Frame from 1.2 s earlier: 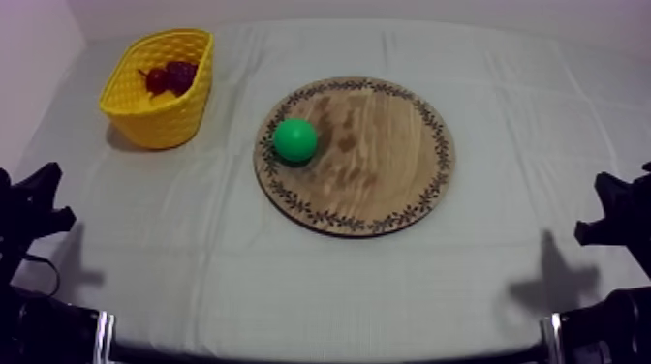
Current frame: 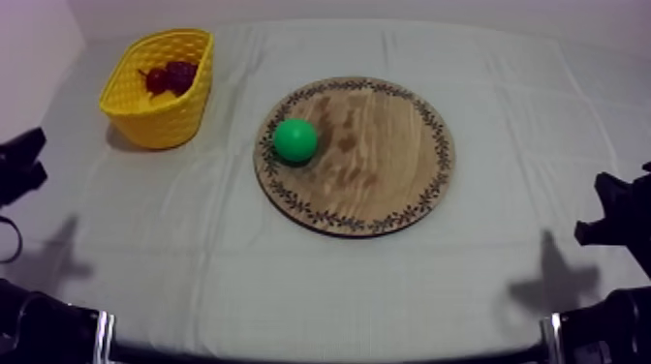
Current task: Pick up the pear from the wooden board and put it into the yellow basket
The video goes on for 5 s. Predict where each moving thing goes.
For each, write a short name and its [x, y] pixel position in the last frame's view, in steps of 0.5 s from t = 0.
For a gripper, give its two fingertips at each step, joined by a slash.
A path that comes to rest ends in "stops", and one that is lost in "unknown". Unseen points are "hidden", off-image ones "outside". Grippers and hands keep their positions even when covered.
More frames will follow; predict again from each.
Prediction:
robot's left gripper: [45, 142]/[46, 142] [36, 47]/[36, 47] outside outside [252, 36]/[252, 36] [257, 53]/[269, 55] [226, 58]/[291, 69] [228, 82]/[295, 96] [240, 108]/[304, 122] [253, 129]/[314, 147] [260, 138]/[319, 157]

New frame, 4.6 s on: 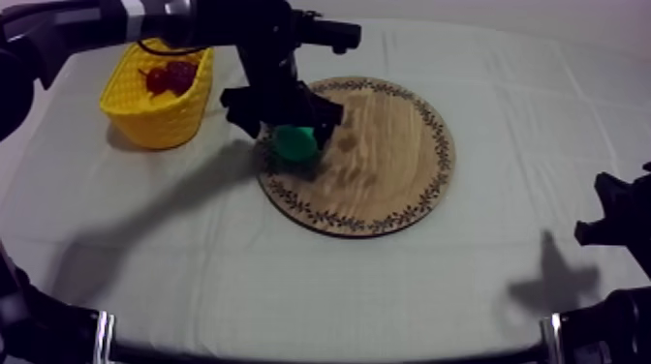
green pear: [295, 139] [293, 139] [292, 137] [265, 121] [205, 82] [154, 50] [147, 61] [160, 91] [168, 102] stops
robot's left gripper: [256, 130]/[317, 149] [261, 139]/[319, 158] [270, 139]/[312, 153] [255, 121]/[297, 134] [185, 106]/[228, 119] [133, 42]/[173, 42] [130, 88]/[167, 88] [123, 83]/[177, 83] [129, 49]/[145, 49] [65, 19]/[65, 19] [38, 112]/[38, 112]

